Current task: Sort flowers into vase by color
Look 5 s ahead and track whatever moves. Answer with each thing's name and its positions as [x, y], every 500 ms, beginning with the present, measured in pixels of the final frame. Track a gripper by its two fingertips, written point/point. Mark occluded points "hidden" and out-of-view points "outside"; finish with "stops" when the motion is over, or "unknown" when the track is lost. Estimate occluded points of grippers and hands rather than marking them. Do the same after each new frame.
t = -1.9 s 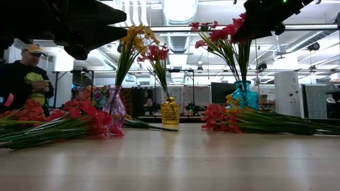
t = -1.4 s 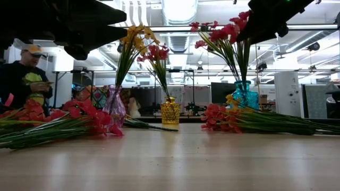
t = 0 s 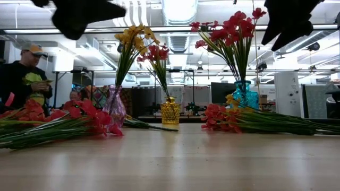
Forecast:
yellow flower bunch: [259, 113] [259, 113] [259, 113] [259, 113] [259, 113] [259, 113] [259, 113] [258, 112] [253, 95] [251, 58] [253, 28]
robot's left gripper: [124, 10]/outside [45, 13]/outside outside outside outside [18, 53]/[17, 40] [45, 43]/[43, 30] [50, 40]/[49, 28] [50, 17]/outside outside outside
robot's right gripper: [264, 44]/[272, 50] [273, 48]/[282, 54] [280, 48]/[288, 58] [286, 62]/[291, 70] [284, 89]/[288, 91] [274, 112]/[280, 112] [269, 117]/[273, 118] [271, 117]/[271, 117] [263, 91]/[263, 91] [265, 52]/[265, 52] [257, 22]/[257, 22]

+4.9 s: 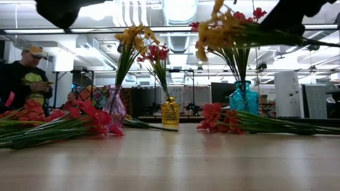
yellow flower bunch: [248, 33] [271, 7] [231, 6] [200, 9] [191, 10] [185, 12] [181, 13] [176, 12] [142, 9] [107, 13] [101, 13]
robot's left gripper: outside outside outside outside outside outside outside outside outside [113, 11]/[114, 11] [109, 28]/[109, 28]
robot's right gripper: [260, 29]/[260, 29] outside outside outside outside outside outside outside outside outside outside

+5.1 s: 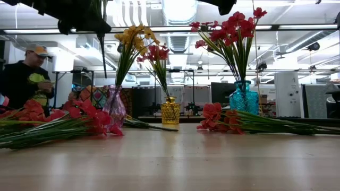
yellow flower bunch: [99, 13] [105, 18] [110, 22] [113, 28] [116, 33] [119, 43] [122, 54] stops
robot's left gripper: [109, 29]/[109, 29] [114, 33]/[114, 33] [116, 39]/[117, 39] [117, 41]/[118, 41] [117, 41]/[119, 41] [115, 44]/[121, 42] [107, 44]/[114, 40] [96, 27]/[97, 13] [94, 7]/outside [96, 9]/outside [95, 9]/outside
robot's right gripper: outside outside/[184, 1] outside/[183, 2] outside/[183, 2] outside/[183, 2] outside/[183, 2] outside/[185, 6] [194, 21]/[196, 32] [226, 61]/[228, 69] [270, 90]/[265, 93] [279, 128]/[271, 119]

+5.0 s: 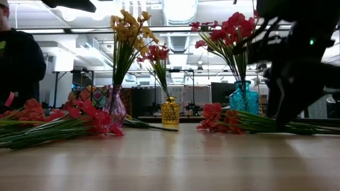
coral pink flower bunch: [257, 121] [257, 121] [256, 121] [248, 92] [218, 32] [177, 16] [153, 12] [141, 12] [142, 12] [142, 12] [137, 13]
robot's left gripper: [95, 9]/outside [95, 10]/outside [96, 11]/outside [96, 11]/outside outside outside outside outside outside outside outside
robot's right gripper: [279, 125]/[270, 117] [277, 134]/[272, 127] [276, 131]/[274, 129] [273, 116]/[272, 116] outside outside outside outside outside outside outside

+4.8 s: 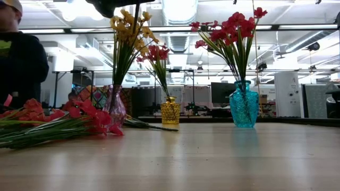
coral pink flower bunch: [137, 13] [137, 13] [135, 13] [151, 11] [165, 11] [165, 12] [167, 14] [164, 17] [164, 20] [162, 27] [162, 33]
robot's left gripper: outside outside outside [145, 14]/[144, 7] [126, 21]/[123, 13] [123, 22]/[118, 15] [123, 23]/[119, 16] [124, 23]/[119, 17] stops
robot's right gripper: outside outside outside outside outside outside [168, 2]/[168, 3] [162, 21]/[162, 21] [163, 27]/[163, 27] [163, 30]/[164, 30] [160, 44]/[160, 44]

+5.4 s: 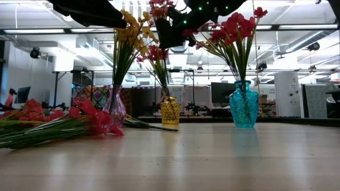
coral pink flower bunch: [163, 37] [161, 35] [165, 42] [163, 51] [161, 53] [164, 60] [164, 65] stops
robot's left gripper: [125, 25]/[121, 19] [125, 25]/[121, 19] [125, 25]/[121, 19] [125, 26]/[121, 20] [125, 26]/[121, 20] [124, 26]/[121, 20] [124, 26]/[121, 20] [124, 26]/[121, 20] [104, 3]/outside outside outside
robot's right gripper: [160, 47]/[161, 47] [160, 45]/[160, 45] [163, 51]/[164, 51] [161, 62]/[161, 62] [161, 65]/[162, 65] [160, 66]/[164, 66] [164, 61]/[170, 62] [168, 43]/[174, 45] [177, 11]/[182, 15] outside/[206, 4] outside/[236, 7]

